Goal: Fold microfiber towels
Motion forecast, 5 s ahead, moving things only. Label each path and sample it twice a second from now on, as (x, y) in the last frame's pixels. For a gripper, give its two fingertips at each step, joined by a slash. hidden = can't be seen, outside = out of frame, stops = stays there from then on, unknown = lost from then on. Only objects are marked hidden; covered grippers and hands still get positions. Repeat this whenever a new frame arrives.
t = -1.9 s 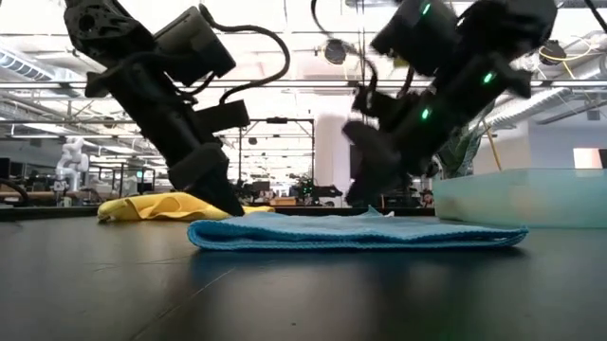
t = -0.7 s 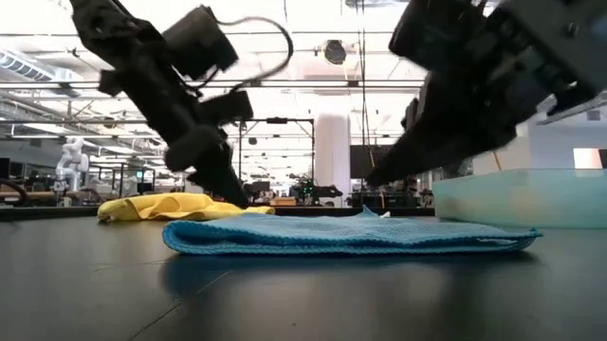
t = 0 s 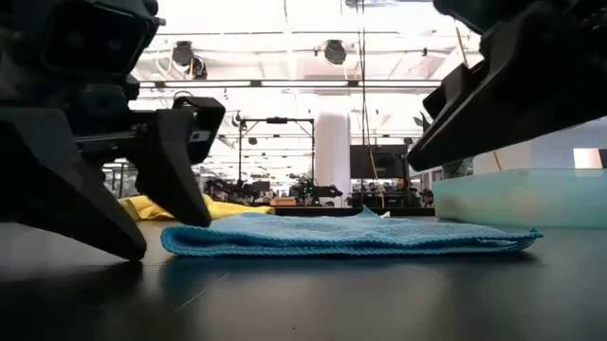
blue microfiber towel: (344, 234) (344, 235) (350, 234) (350, 219) (342, 182) (333, 173) (325, 202) (329, 209) (335, 216) (339, 221) (336, 223)
left gripper: (139, 256)/(206, 224) (156, 254)/(199, 228) (178, 235)/(201, 219) (191, 199)/(202, 189) (193, 136)/(203, 128) (208, 120)/(215, 114) (236, 165)/(239, 162) (243, 183)/(247, 178) (247, 195)/(252, 190) (268, 186)/(273, 183) (273, 207)/(275, 204)
right gripper: (417, 168)/(409, 157) (487, 163)/(450, 163) (510, 219)/(476, 209) (505, 215)/(479, 201) (459, 122)/(444, 112) (424, 97)/(417, 91) (408, 164)/(403, 158) (411, 183)/(406, 178) (416, 198)/(411, 193) (411, 181)/(406, 175) (412, 204)/(408, 199)

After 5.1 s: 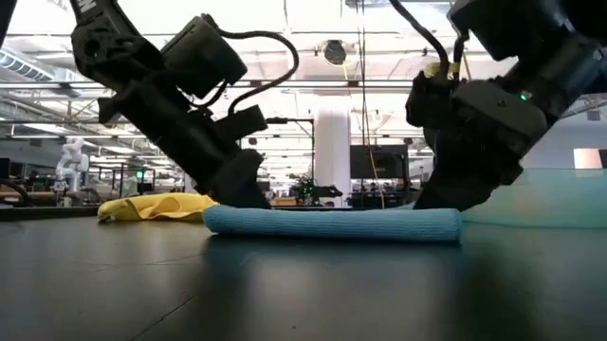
blue microfiber towel: (335, 224) (344, 224) (358, 224) (350, 221) (344, 223) (343, 224) (352, 224) (349, 225) (324, 224) (293, 229) (286, 230)
left gripper: (270, 217)/(271, 213) (284, 189)/(287, 186) (279, 201)/(282, 197) (246, 217)/(250, 213) (241, 209)/(248, 202) (278, 188)/(285, 181) (241, 210)/(247, 204) (252, 202)/(259, 196) (203, 218)/(212, 213) (248, 180)/(256, 170) (305, 197)/(311, 189)
right gripper: (414, 217)/(411, 212) (390, 181)/(384, 175) (412, 213)/(408, 208) (412, 200)/(407, 196) (389, 175)/(383, 170) (403, 195)/(397, 189) (455, 220)/(442, 214) (432, 203)/(425, 197) (438, 221)/(427, 215) (414, 175)/(407, 168) (385, 194)/(378, 188)

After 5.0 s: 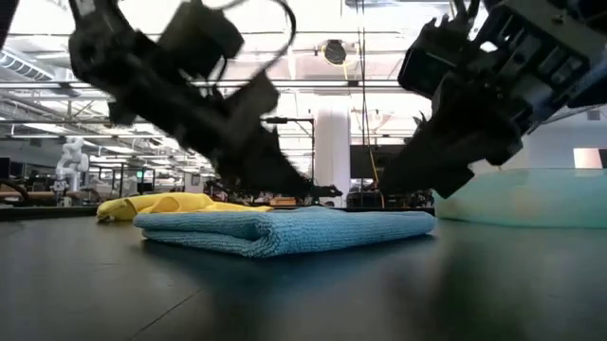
blue microfiber towel: (286, 230) (267, 228) (267, 228) (281, 226) (309, 227) (348, 228) (346, 228) (357, 227) (352, 202) (352, 170) (334, 172)
left gripper: (305, 197)/(311, 189) (270, 204)/(276, 198) (265, 178)/(270, 174) (216, 204)/(221, 199) (217, 212)/(224, 204) (252, 224)/(262, 212) (281, 191)/(290, 181) (268, 214)/(276, 206) (256, 200)/(265, 193) (250, 194)/(259, 185) (234, 215)/(242, 206)
right gripper: (385, 194)/(378, 188) (402, 239)/(395, 231) (337, 148)/(331, 137) (354, 198)/(346, 188) (328, 138)/(319, 129) (319, 219)/(305, 204) (320, 237)/(313, 216) (330, 238)/(326, 220) (334, 199)/(330, 181) (342, 130)/(335, 116) (312, 128)/(306, 117)

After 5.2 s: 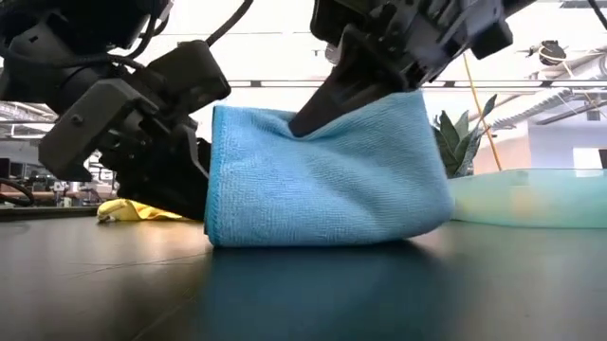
blue microfiber towel: (325, 177) (322, 182) (317, 186) (317, 195) (316, 201) (311, 209) (306, 211) (305, 213) (300, 214) stops
left gripper: (227, 225)/(233, 216) (223, 199)/(228, 190) (225, 221)/(231, 210) (235, 203)/(240, 194) (251, 175)/(256, 169) (255, 205)/(261, 199) (251, 192)/(259, 181) (265, 174)/(275, 159) (260, 192)/(267, 182) (256, 203)/(262, 196) (245, 203)/(251, 197)
right gripper: (296, 134)/(291, 125) (292, 148)/(286, 140) (287, 156)/(282, 148) (287, 177)/(282, 171) (289, 192)/(283, 186) (291, 179)/(286, 173) (318, 158)/(312, 153) (341, 179)/(336, 175) (346, 183)/(341, 178) (342, 181)/(337, 176) (337, 194)/(333, 189)

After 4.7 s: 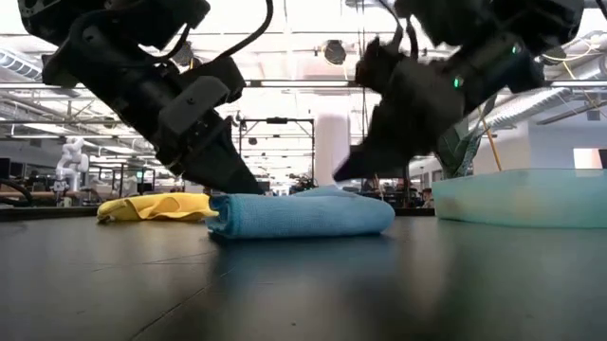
blue microfiber towel: (300, 214) (295, 212) (296, 215) (291, 216) (288, 216) (292, 214) (287, 209) (283, 207) (288, 181) (402, 120) (483, 152)
left gripper: (258, 202)/(264, 195) (237, 204)/(243, 198) (256, 199)/(262, 193) (242, 189)/(249, 182) (253, 193)/(259, 187) (237, 213)/(252, 206) (236, 213)/(251, 206) (220, 211)/(232, 204) (216, 197)/(227, 192) (226, 200)/(232, 195) (229, 202)/(233, 197)
right gripper: (339, 181)/(334, 176) (337, 203)/(333, 198) (316, 181)/(312, 177) (318, 163)/(314, 156) (317, 154)/(312, 146) (298, 191)/(285, 176) (295, 220)/(284, 191) (288, 219)/(291, 192) (296, 162)/(304, 142) (396, 97)/(401, 84) (463, 128)/(466, 119)

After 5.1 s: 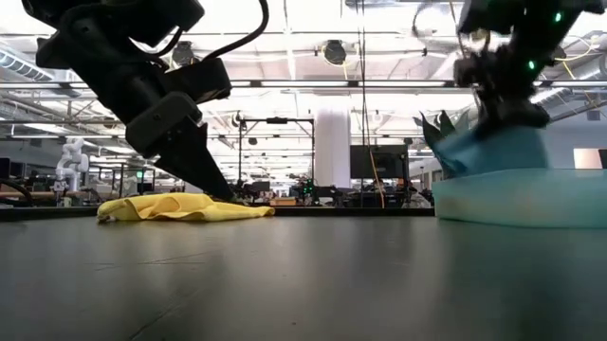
blue microfiber towel: (496, 163) (493, 183) (470, 187) (447, 191) (459, 197) (479, 199) (493, 201) (496, 201) (496, 201) (488, 202) (486, 202)
translucent teal plastic bin: (527, 198) (524, 198) (492, 198) (461, 197) (473, 196) (490, 196) (500, 195) (502, 195) (502, 195) (491, 194) (488, 194)
left gripper: (229, 202)/(233, 197) (229, 200)/(233, 195) (229, 200)/(233, 196) (229, 201)/(233, 196) (229, 201)/(233, 196) (229, 201)/(233, 196) (229, 201)/(233, 196) (229, 199)/(234, 194) (231, 196)/(236, 191) (240, 195)/(245, 190) (292, 188)/(300, 177)
right gripper: (473, 139)/(477, 131) (471, 173)/(474, 167) (452, 180)/(455, 174) (432, 188)/(436, 181) (446, 194)/(465, 191) (458, 193)/(499, 193) (477, 187)/(512, 188) (456, 172)/(458, 166) (444, 193)/(438, 188) (419, 155)/(414, 151) (426, 174)/(421, 169)

